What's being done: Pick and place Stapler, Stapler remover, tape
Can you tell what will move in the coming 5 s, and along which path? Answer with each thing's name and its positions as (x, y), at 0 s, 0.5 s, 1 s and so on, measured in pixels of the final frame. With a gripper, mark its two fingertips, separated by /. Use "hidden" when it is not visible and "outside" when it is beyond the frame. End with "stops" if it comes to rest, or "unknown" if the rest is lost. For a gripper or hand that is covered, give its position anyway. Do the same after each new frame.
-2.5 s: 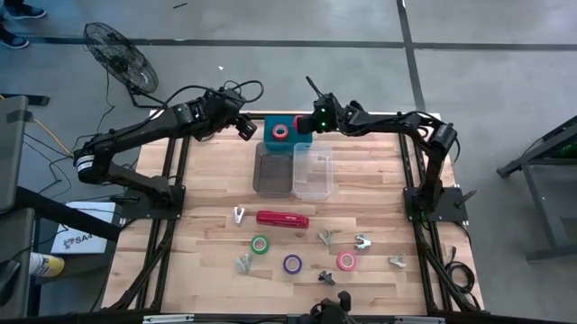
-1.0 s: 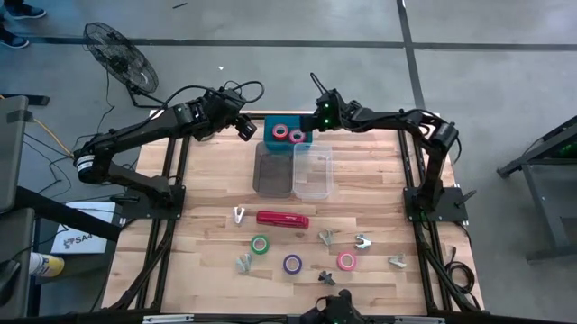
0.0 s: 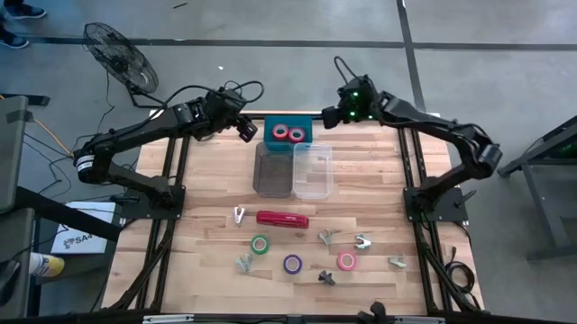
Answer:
robot's left gripper: (239, 104)/(250, 115) (243, 108)/(253, 119) (244, 109)/(254, 120) (247, 113)/(257, 123) (248, 115)/(258, 125) (249, 115)/(258, 125) (249, 116)/(259, 127) (249, 117)/(258, 127) (248, 118)/(257, 128) stops
robot's right gripper: (321, 115)/(328, 113) (336, 130)/(343, 126) (338, 172)/(345, 167) (350, 209)/(354, 199) (353, 243)/(353, 231) (345, 272)/(344, 260) (345, 275)/(344, 263) (346, 275)/(345, 263) (346, 273)/(346, 264) (347, 270)/(347, 268) (342, 255)/(342, 253)

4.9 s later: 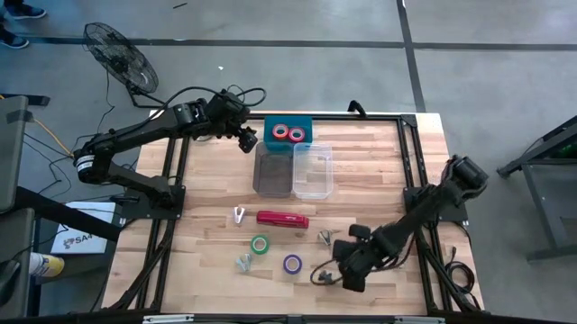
pink tape roll: hidden hidden (309, 133) (307, 129) (302, 127) (296, 128) (295, 127) (290, 120) (282, 110) (270, 106) (277, 119)
robot's left gripper: (246, 120)/(255, 131) (246, 121)/(254, 132) (270, 107)/(276, 120) (293, 110)/(292, 125) (300, 112)/(300, 126) (300, 111)/(300, 126) (300, 118)/(300, 120) (299, 119)/(299, 121) (285, 103)/(286, 105) (268, 102)/(269, 104) (272, 117)/(274, 118)
robot's right gripper: (344, 262)/(344, 260) (332, 207)/(333, 205) (311, 154)/(311, 152) (305, 140)/(304, 138) (298, 139)/(298, 137) (292, 141)/(292, 138) (291, 137)/(291, 135) (295, 140)/(295, 130) (318, 132)/(321, 121) (325, 130)/(329, 120) (327, 126)/(332, 117)

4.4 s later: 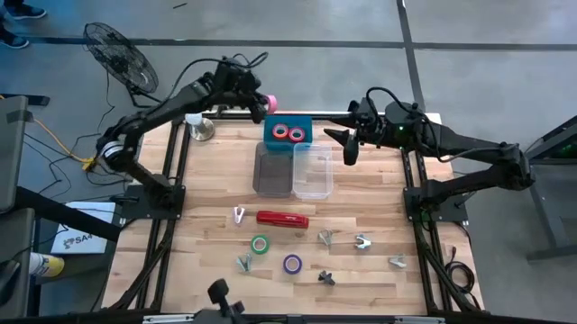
pink tape roll: (270, 104) (276, 119) (279, 122) (280, 124) stops
robot's left gripper: (267, 100)/(268, 101) (273, 116)/(274, 117) (274, 116)/(275, 117) (273, 117)/(274, 119) (273, 123)/(274, 125) (273, 123)/(275, 125) (273, 117)/(278, 124) (274, 110)/(280, 119) (264, 118)/(271, 128) (259, 124)/(266, 135) (256, 141)/(262, 153)
robot's right gripper: (324, 130)/(329, 120) (326, 127)/(332, 118) (328, 122)/(335, 114) (329, 122)/(335, 114) (328, 122)/(335, 114) (329, 122)/(335, 115) (329, 123)/(335, 116) (327, 133)/(331, 123) (342, 136)/(345, 125) (347, 141)/(350, 130) (348, 144)/(351, 133)

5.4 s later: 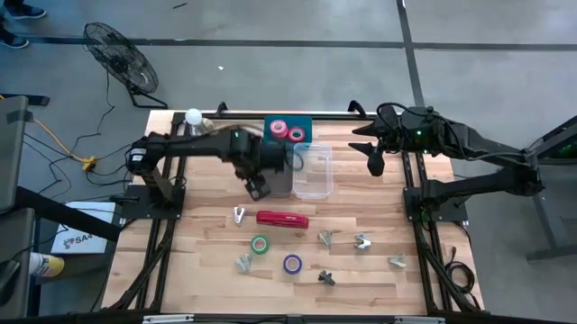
green tape roll: (260, 244) (260, 244) hidden hidden hidden hidden hidden (316, 160) (326, 157) (342, 151) (351, 148)
robot's left gripper: (247, 171)/(254, 183) (260, 211)/(261, 225) (264, 240)/(264, 254) (260, 244)/(260, 257) (260, 245)/(260, 258) (258, 246)/(258, 248) (259, 233)/(259, 236) (300, 184)/(300, 187) (338, 155)/(338, 158) (350, 154)/(350, 157) (357, 161)/(357, 164)

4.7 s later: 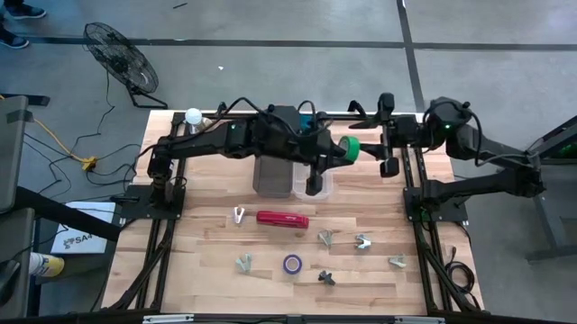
green tape roll: (349, 148) (352, 147) (354, 146) (351, 143) (339, 131) (315, 118) (298, 111) (295, 122) (296, 128) stops
robot's left gripper: (353, 156)/(353, 159) (358, 161)/(357, 164) (358, 157)/(358, 160) (351, 135)/(353, 153) (294, 97)/(303, 117) (247, 89)/(256, 108) (229, 77)/(238, 94) (227, 63)/(236, 79) (221, 59)/(231, 73) stops
robot's right gripper: (350, 143)/(349, 127) (354, 144)/(353, 132) (353, 139)/(353, 137) (350, 135)/(350, 133) (342, 125)/(343, 123) (318, 115)/(319, 114) (303, 104)/(304, 104) (298, 119)/(299, 119) (299, 129)/(300, 128) (304, 127)/(305, 126) (301, 131)/(304, 130)

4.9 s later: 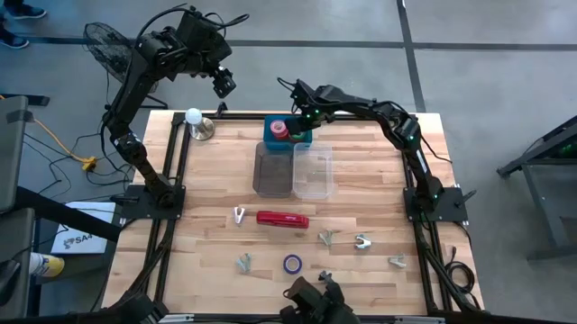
robot's left gripper: (221, 59)/(231, 74) (221, 58)/(231, 73) (222, 57)/(232, 72) (226, 64)/(236, 78) (233, 80)/(241, 93) (252, 116)/(257, 130) (272, 163)/(273, 179) (282, 213)/(278, 230) (291, 248)/(282, 263) (291, 265)/(279, 276) (291, 264)/(280, 274)
robot's right gripper: (301, 130)/(304, 130) (299, 133)/(306, 131) (300, 122)/(308, 119) (306, 113)/(312, 107) (312, 127)/(316, 118) (324, 135)/(327, 125) (343, 155)/(346, 146) (348, 171)/(350, 161) (348, 175)/(349, 165) stops

